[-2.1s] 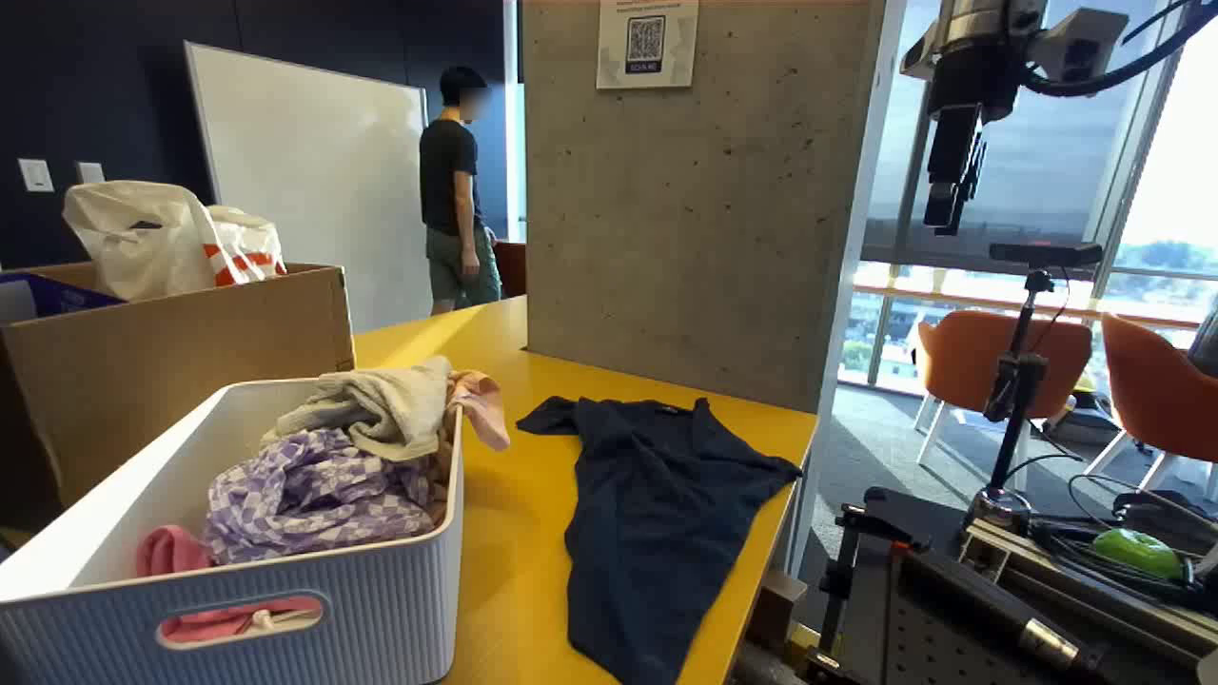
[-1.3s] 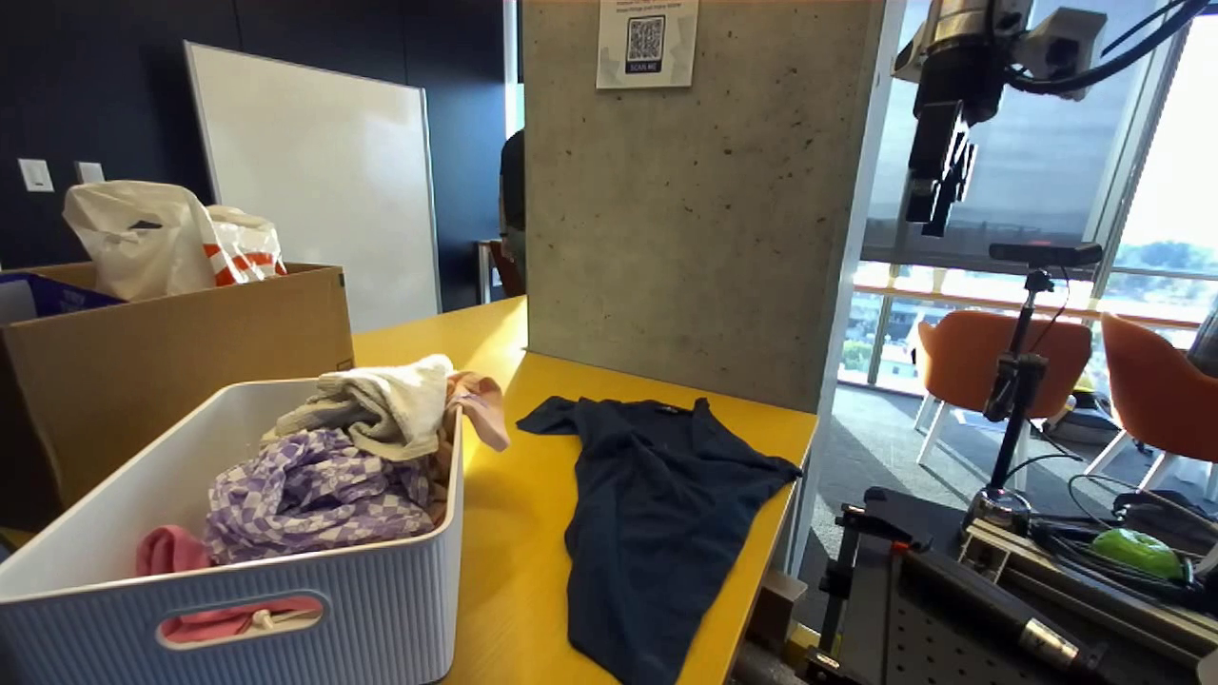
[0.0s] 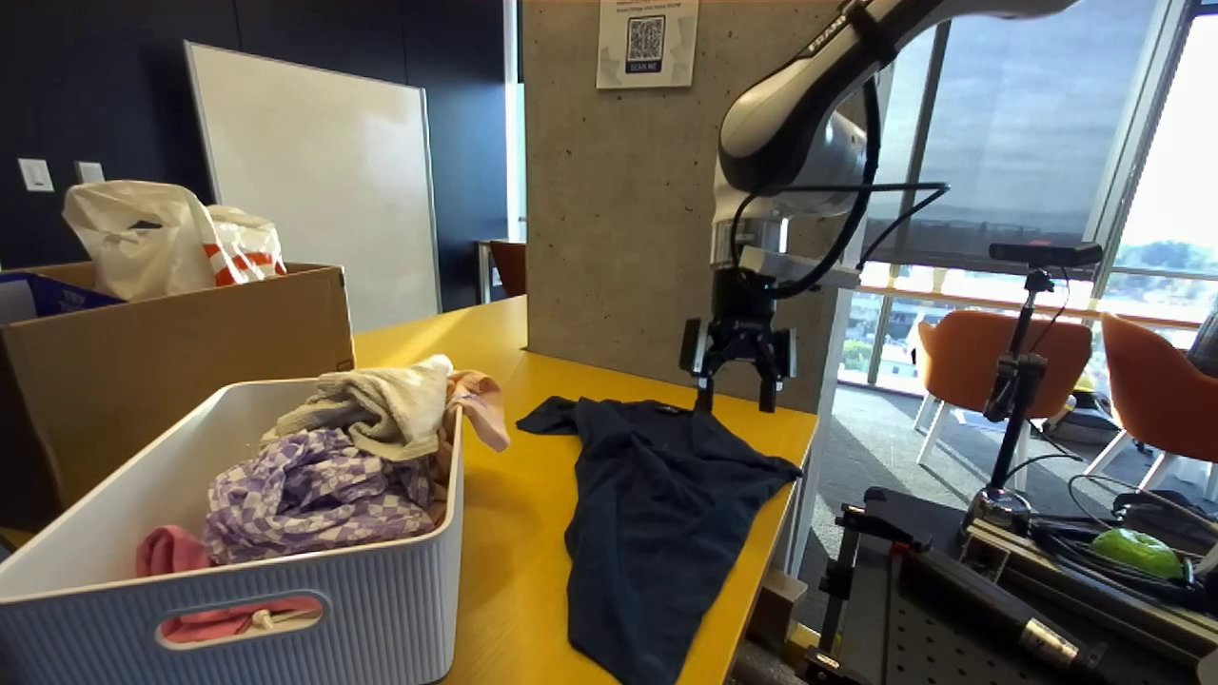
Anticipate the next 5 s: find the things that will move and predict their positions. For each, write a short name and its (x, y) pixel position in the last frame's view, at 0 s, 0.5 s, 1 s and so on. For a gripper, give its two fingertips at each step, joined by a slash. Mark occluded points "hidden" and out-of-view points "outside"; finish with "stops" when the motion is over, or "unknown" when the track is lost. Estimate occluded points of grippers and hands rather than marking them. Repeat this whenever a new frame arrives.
navy blue garment: (658, 510) (658, 510) (658, 510) (656, 510) (655, 513) (654, 497) (653, 468) (656, 443) (664, 430) (664, 444) (664, 447)
gripper: (766, 410)/(709, 410) (709, 480)/(646, 490) (684, 530)/(618, 547) (670, 542)/(606, 561) (647, 543)/(611, 553) (616, 544)/(612, 545) (623, 473)/(620, 473) (675, 362)/(672, 361) (699, 357)/(696, 356) (706, 401)/(699, 401) (721, 383)/(686, 380)

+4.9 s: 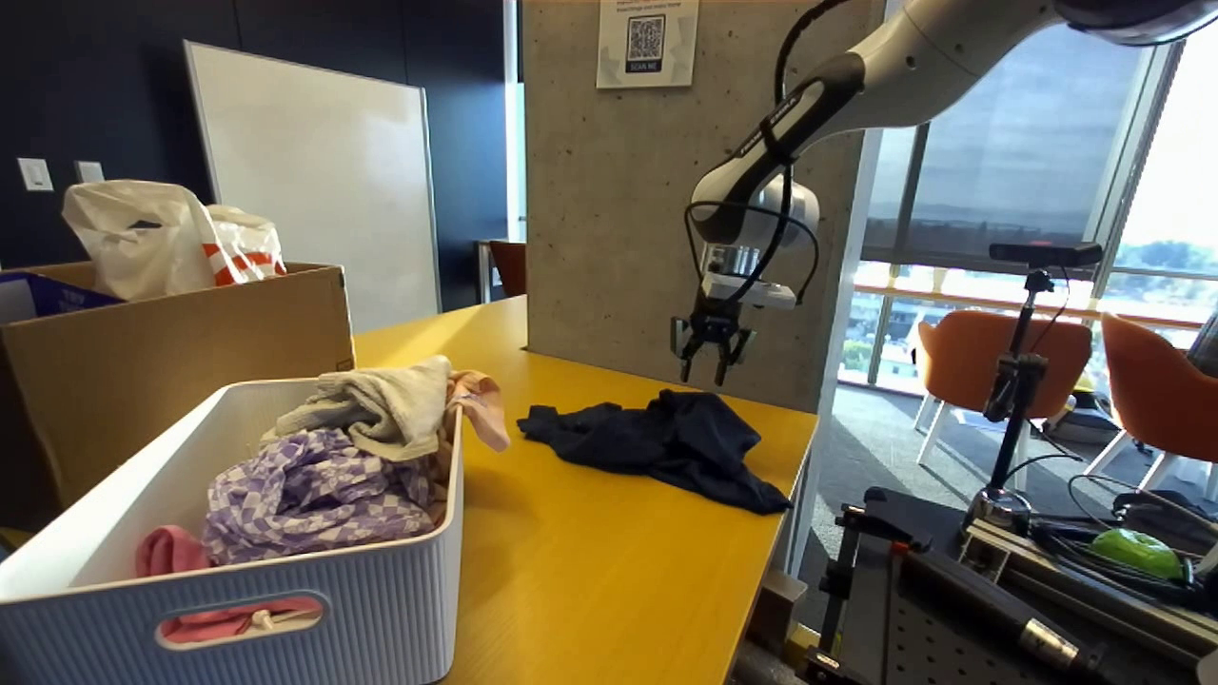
navy blue garment: (664, 447) (664, 449) (664, 449) (661, 451) (651, 444) (647, 427) (644, 417) (642, 417) stops
gripper: (717, 385)/(687, 382) (745, 416)/(693, 414) (754, 467)/(702, 470) (754, 492)/(713, 496) (714, 512)/(702, 514) (677, 457)/(677, 457) (676, 375)/(676, 375) (672, 375)/(671, 375) (658, 413)/(658, 413) (658, 409)/(644, 412) (680, 391)/(642, 399)

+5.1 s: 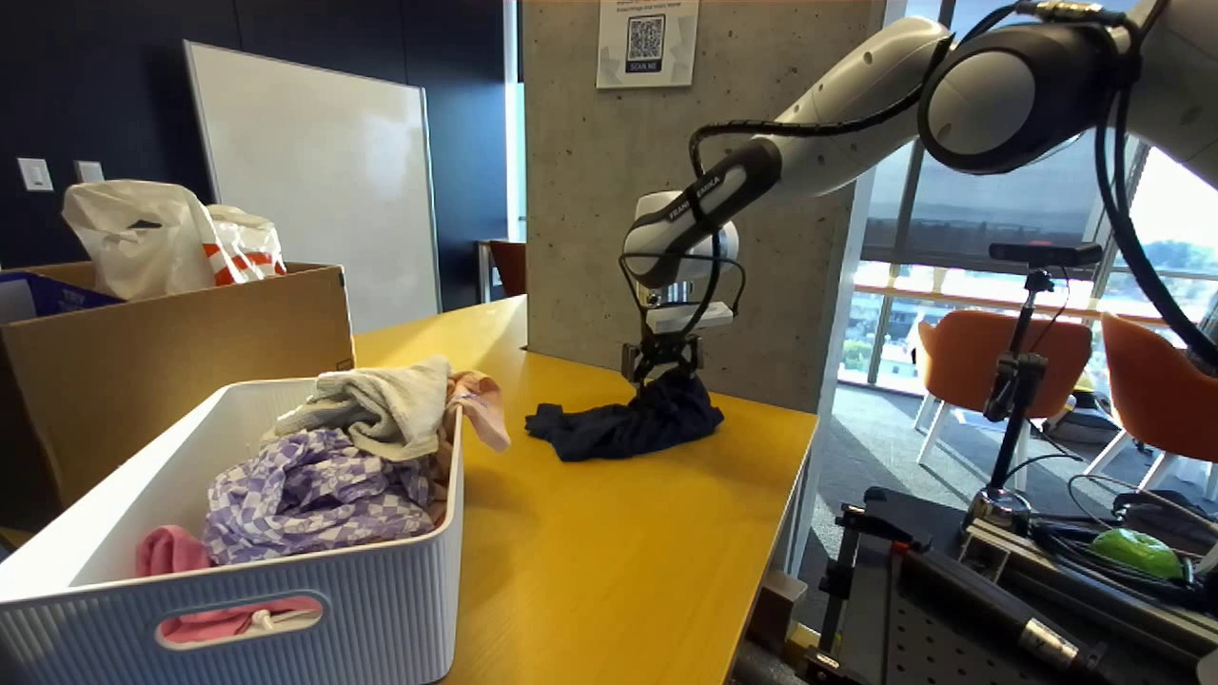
navy blue garment: (636, 421) (632, 426) (627, 426) (620, 426) (609, 423) (598, 417) (574, 357) (513, 301) (409, 313) (342, 349) (391, 449)
gripper: (684, 391)/(644, 400) (711, 411)/(668, 422) (694, 414)/(654, 426) (681, 421)/(654, 430) (668, 422)/(660, 425) (647, 395)/(644, 396) (611, 294)/(608, 295) (539, 209)/(534, 210) (412, 180)/(405, 180) (353, 251)/(345, 252) (408, 407)/(402, 408)

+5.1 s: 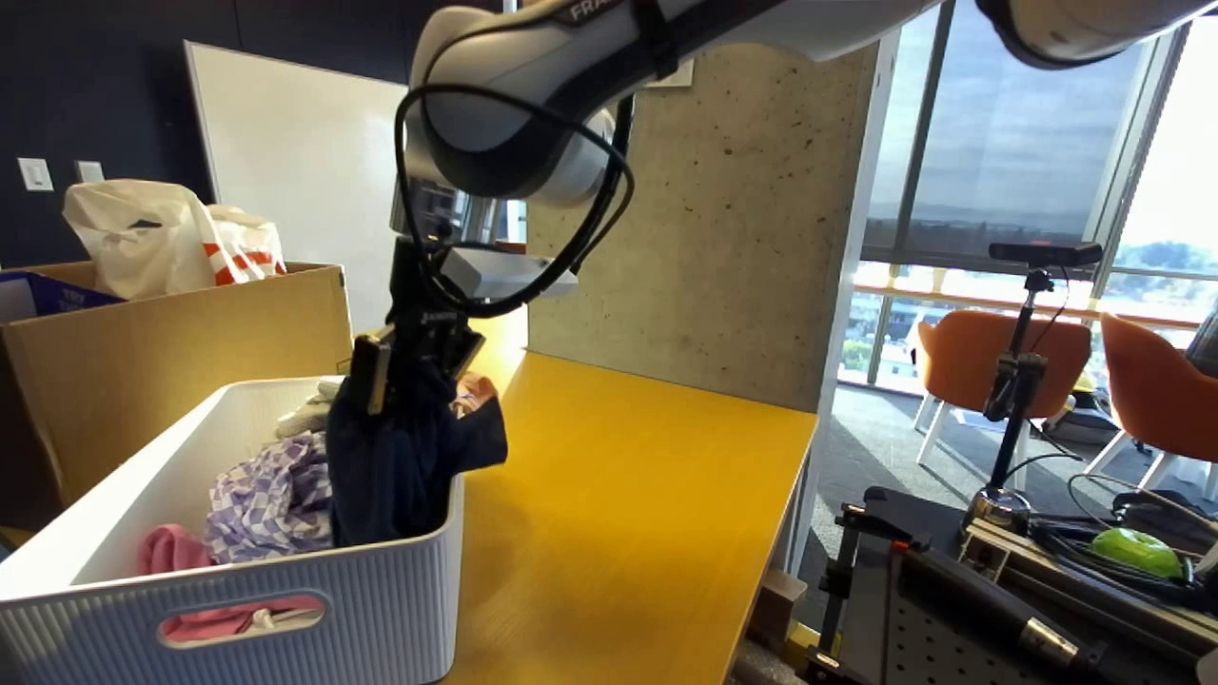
navy blue garment: (398, 462) (402, 495) (384, 495) (368, 505) (352, 516) stops
beige towel: (375, 409) (377, 411) (379, 407) (379, 407) (379, 407) (379, 407) (379, 408) (379, 409) (379, 399) (379, 379) (448, 379)
gripper: (419, 424)/(413, 426) (439, 461)/(416, 471) (443, 361)/(383, 371) (496, 307)/(436, 298) (501, 351)/(444, 343) (485, 377)/(427, 371) (464, 380)/(404, 375) (452, 381)/(404, 377) (442, 397)/(430, 396) (417, 354)/(415, 354) (440, 225)/(437, 225)

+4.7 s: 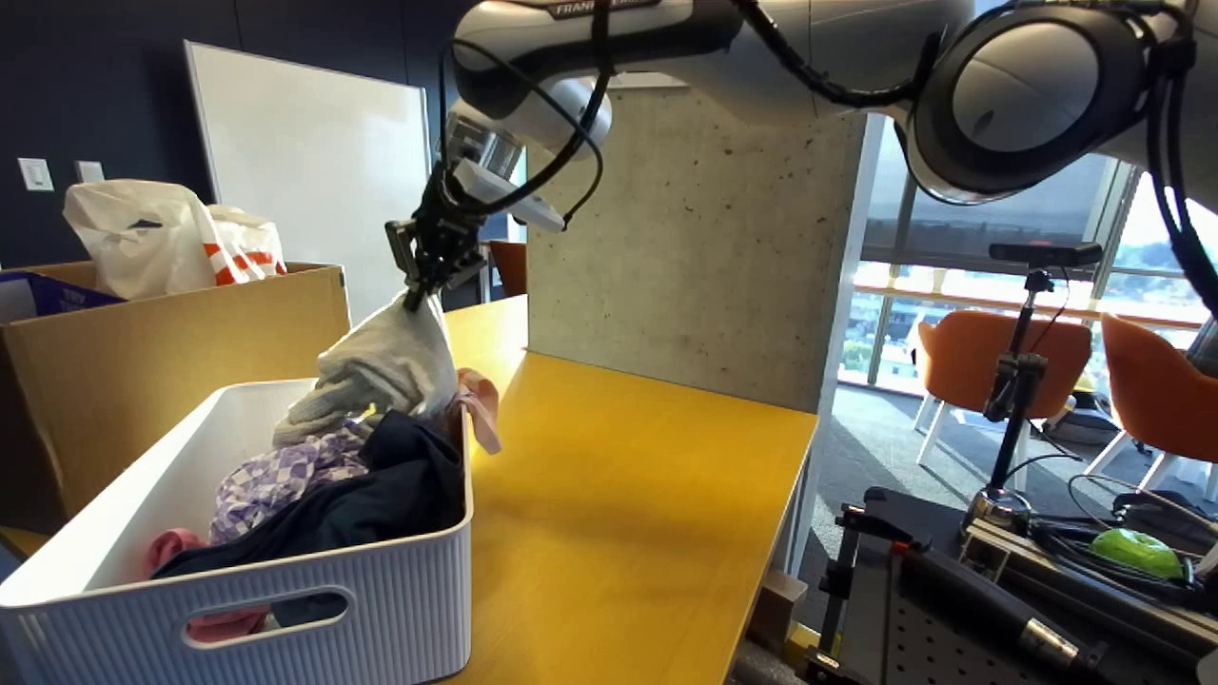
beige towel: (379, 373) (483, 383) (588, 392) (688, 406) (738, 476) (699, 460) (680, 459) stops
gripper: (417, 312)/(415, 312) (458, 194)/(456, 194) (558, 206)/(556, 205) (695, 305)/(693, 305) (748, 407)/(746, 407) (687, 391)/(685, 392) (651, 383)/(640, 384) (690, 365)/(654, 371) (742, 407)/(695, 411) (749, 438)/(704, 438) (732, 465)/(690, 458)

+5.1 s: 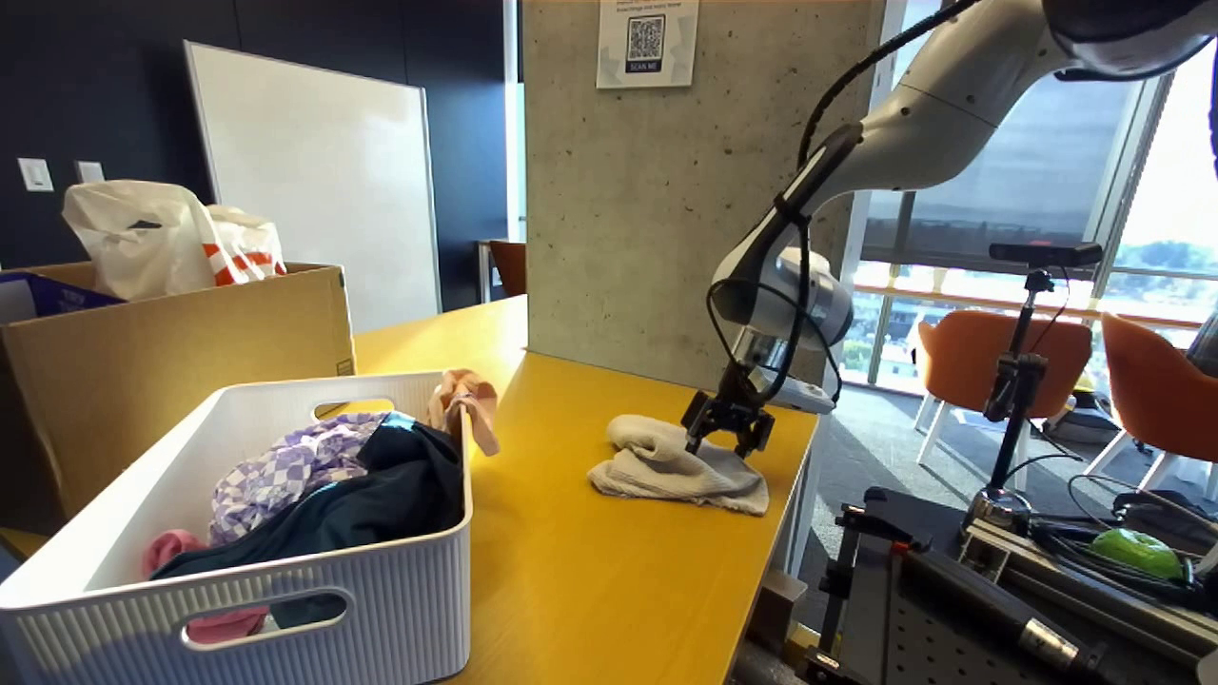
gripper: (732, 469)/(690, 461) (740, 461)/(703, 448) (740, 450)/(707, 437) (731, 465)/(698, 452) (736, 481)/(702, 468) (751, 469)/(715, 455) (770, 471)/(732, 456) (770, 473)/(731, 456) (744, 485)/(704, 470) (735, 487)/(696, 473) (727, 478)/(690, 465)

